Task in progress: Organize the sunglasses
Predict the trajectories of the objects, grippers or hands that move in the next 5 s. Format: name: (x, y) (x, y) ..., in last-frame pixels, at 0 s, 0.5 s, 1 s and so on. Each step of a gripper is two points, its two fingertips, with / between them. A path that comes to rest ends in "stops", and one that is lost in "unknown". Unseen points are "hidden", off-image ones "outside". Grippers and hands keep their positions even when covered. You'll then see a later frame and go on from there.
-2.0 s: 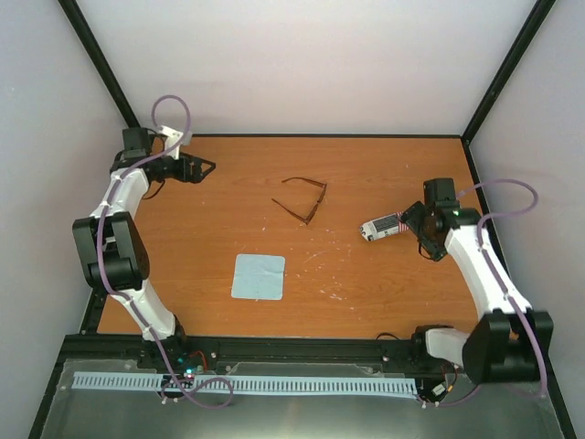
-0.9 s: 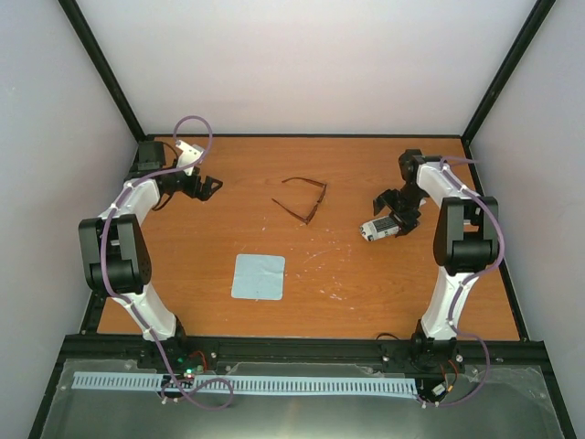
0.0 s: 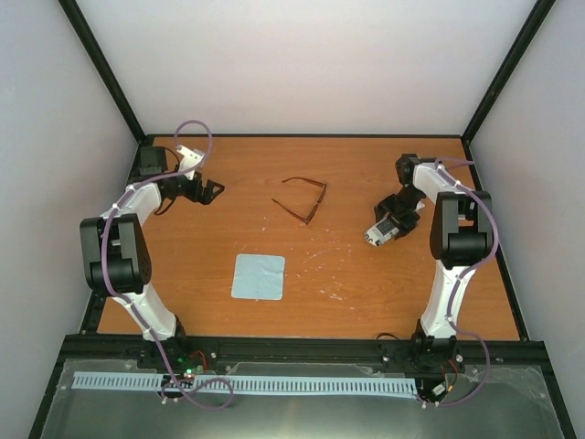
flag-patterned glasses case: (388, 227) (385, 225) (381, 220) (381, 217) (379, 220) (358, 226) (341, 225) (328, 225) stops
robot's left gripper: (202, 176)/(223, 188) (204, 177)/(225, 188) (210, 172)/(229, 182) (210, 176)/(230, 186) (210, 180)/(230, 189) (216, 184)/(235, 194) (249, 187)/(265, 203) (314, 202)/(332, 222) (303, 215)/(323, 234) (304, 207)/(324, 229) (320, 223)/(336, 242)
robot's right gripper: (378, 223)/(395, 239) (386, 225)/(391, 230) (375, 218)/(393, 228) (380, 208)/(400, 211) (391, 214)/(404, 214) (371, 230)/(382, 231) (340, 233)/(349, 234) (381, 213)/(395, 219) (373, 229)/(386, 235) (372, 234)/(385, 241) (371, 237)/(381, 242)

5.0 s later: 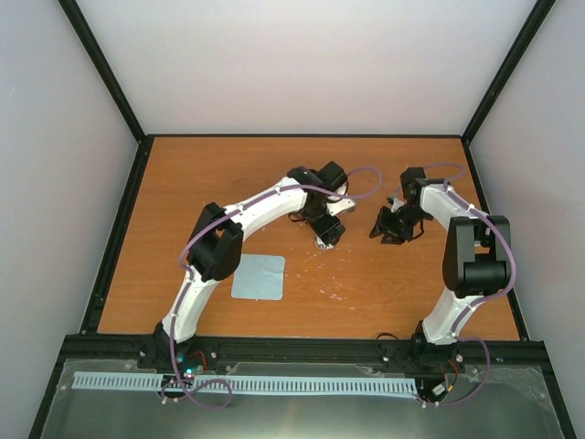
flag-patterned glasses case: (326, 225) (328, 225) (334, 222) (340, 222) (344, 226) (349, 225) (358, 201) (357, 186) (357, 175) stops
robot's left gripper: (319, 224)/(336, 243) (314, 233)/(333, 254) (321, 226)/(340, 247) (329, 221)/(348, 242) (332, 225)/(344, 240) (338, 231)/(347, 238) (352, 210)/(350, 210) (349, 194)/(346, 193) (357, 189)/(351, 188) stops
robot's right gripper: (371, 236)/(381, 242) (370, 236)/(380, 241) (369, 240)/(379, 245) (366, 238)/(375, 244) (370, 241)/(381, 246) (379, 215)/(396, 224) (373, 198)/(382, 205) (374, 185)/(376, 189) (372, 181)/(372, 184) (370, 170)/(365, 174) (369, 170)/(364, 175)

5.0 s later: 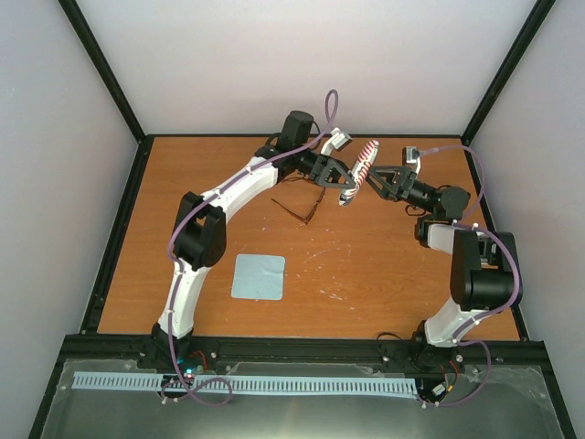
flag-patterned glasses case: (358, 173) (359, 173) (359, 173) (359, 169) (360, 167) (362, 181) (360, 187) (358, 190) (357, 197) (351, 210) (352, 223)
robot's left gripper: (360, 188)/(354, 187) (361, 189)/(355, 187) (361, 189)/(355, 187) (354, 189)/(347, 185) (350, 166)/(349, 174) (345, 179)/(350, 191) (353, 180)/(357, 193) (343, 178)/(347, 190) (338, 181)/(343, 193) (318, 188)/(326, 195) (311, 192)/(318, 199)
robot's right gripper: (369, 170)/(363, 175) (365, 168)/(359, 172) (361, 169)/(357, 172) (360, 171)/(356, 175) (363, 155)/(368, 156) (358, 177)/(365, 179) (357, 183)/(363, 186) (358, 187)/(364, 189) (360, 193)/(366, 197) (358, 195)/(366, 199) (353, 213)/(363, 222)

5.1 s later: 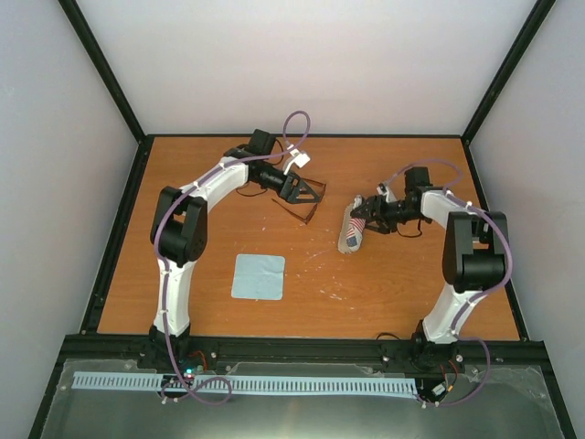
flag-patterned glasses case: (352, 225) (346, 229) (355, 230) (359, 230) (353, 228) (355, 217) (348, 210) stops
robot's left gripper: (310, 192)/(318, 200) (310, 192)/(317, 200) (310, 193)/(317, 200) (309, 193)/(317, 202) (308, 195)/(315, 205) (305, 196)/(312, 206) (283, 179)/(293, 188) (275, 172)/(285, 181) (274, 174)/(284, 182) (274, 175)/(284, 183) (263, 192)/(275, 202)
robot's right gripper: (352, 215)/(361, 224) (347, 220)/(355, 229) (353, 217)/(366, 229) (364, 225)/(373, 230) (358, 228)/(364, 229) (368, 204)/(370, 203) (359, 197)/(359, 195) (344, 194)/(345, 193) (347, 204)/(348, 199) (348, 205)/(352, 189) (331, 162)/(348, 148)

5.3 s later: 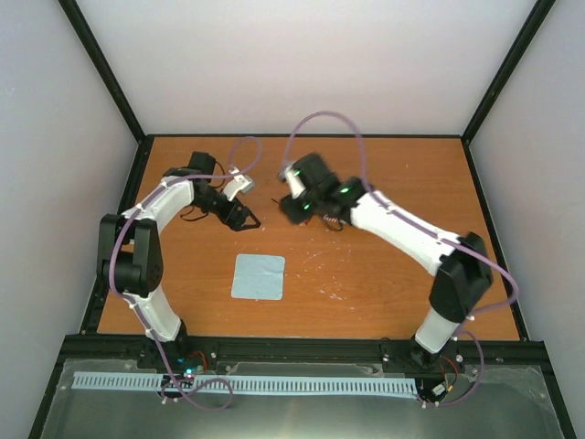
robot's left gripper: (245, 211)/(259, 224) (230, 210)/(247, 223) (229, 213)/(246, 226) (227, 217)/(245, 229) (226, 227)/(244, 237) (227, 233)/(242, 242) (230, 244)/(243, 255) (229, 246)/(242, 258) (228, 247)/(242, 259) (230, 248)/(242, 259) (233, 250)/(244, 260)
robot's right gripper: (283, 208)/(297, 199) (282, 259)/(296, 253) (280, 263)/(293, 258) (279, 262)/(288, 259) (281, 262)/(283, 261) (284, 261)/(284, 261) (288, 253)/(293, 252) (280, 262)/(290, 259) (277, 262)/(281, 261) (281, 261)/(281, 261) (282, 260)/(282, 260)

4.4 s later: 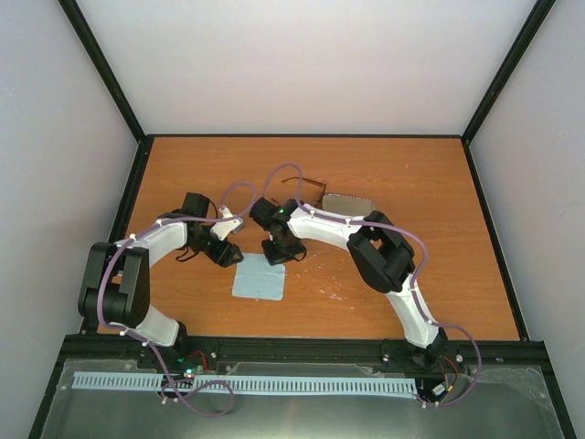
light blue cleaning cloth: (260, 276) (262, 274) (262, 274) (262, 274) (262, 274) (262, 274) (264, 269) stops
robot's left gripper: (229, 247)/(242, 259) (232, 251)/(243, 262) (244, 248)/(251, 257) (245, 249)/(250, 256) (245, 251)/(248, 255) (245, 254)/(245, 255) (244, 251)/(244, 251) (239, 252)/(245, 258) (241, 250)/(246, 255) (246, 247)/(246, 247) (245, 252)/(245, 252)
robot's right gripper: (280, 261)/(280, 261) (282, 260)/(282, 260) (281, 259)/(282, 259) (281, 258)/(281, 258) (281, 258)/(281, 258) (280, 256)/(280, 256) (279, 251)/(279, 251) stops

